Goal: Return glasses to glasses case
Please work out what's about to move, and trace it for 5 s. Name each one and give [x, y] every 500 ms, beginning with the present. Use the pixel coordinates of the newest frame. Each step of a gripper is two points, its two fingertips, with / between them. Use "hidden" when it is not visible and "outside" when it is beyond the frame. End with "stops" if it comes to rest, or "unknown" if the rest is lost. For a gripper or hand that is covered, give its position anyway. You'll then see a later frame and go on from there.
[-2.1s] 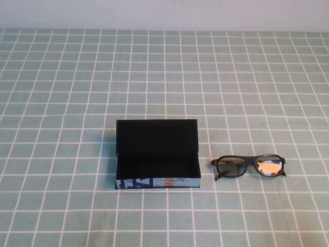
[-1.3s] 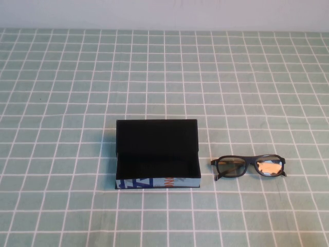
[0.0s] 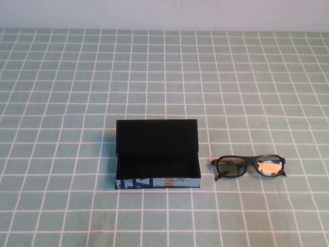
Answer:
black-framed glasses: [249, 167] [249, 167] [249, 167] [249, 167] [249, 167] [249, 167] [250, 165] [247, 163] [217, 151] [180, 137] [165, 143]
robot's right gripper: outside outside outside outside [270, 133]/[270, 133] [252, 154]/[255, 137] [242, 174]/[245, 160] [242, 170]/[242, 166] [248, 132]/[249, 128] [189, 131]/[189, 127] [154, 146]/[154, 141]

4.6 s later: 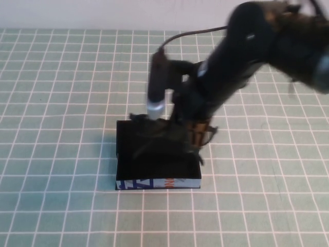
black-framed glasses: [172, 134] [164, 145] [158, 158] [158, 171] stops
robot's left gripper: outside outside outside outside outside outside [50, 178]/[50, 178] [130, 198]/[130, 198] [149, 200]/[149, 200] [145, 192]/[145, 192] [145, 191]/[145, 191]
robot's right gripper: [172, 134]/[172, 129] [155, 148]/[155, 143] [153, 152]/[154, 136] [158, 154]/[158, 147] [154, 107]/[154, 107] [197, 55]/[197, 55] [192, 76]/[192, 76] [184, 90]/[184, 90] [190, 104]/[190, 104] [196, 111]/[196, 111] [185, 128]/[185, 128]

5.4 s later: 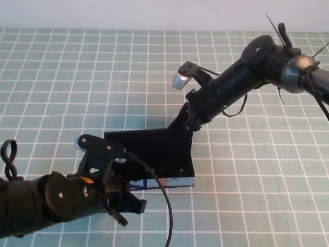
black and blue glasses case: [150, 160] [151, 166] [151, 170] stops
robot's left gripper: [145, 191]/[145, 191] [145, 192]/[145, 192] [146, 199]/[146, 199] [152, 240]/[152, 240] outside outside outside outside outside [21, 206]/[21, 206] outside
robot's right gripper: [169, 135]/[169, 135] [161, 139]/[161, 139] [155, 164]/[155, 164] [151, 155]/[151, 155] [201, 54]/[201, 54] outside outside outside outside stops

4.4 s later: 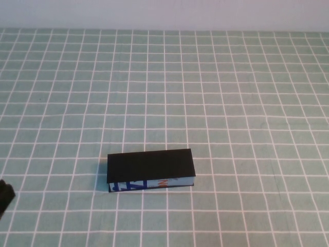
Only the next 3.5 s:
robot's left gripper: [4, 195]/[4, 195] outside outside outside stops

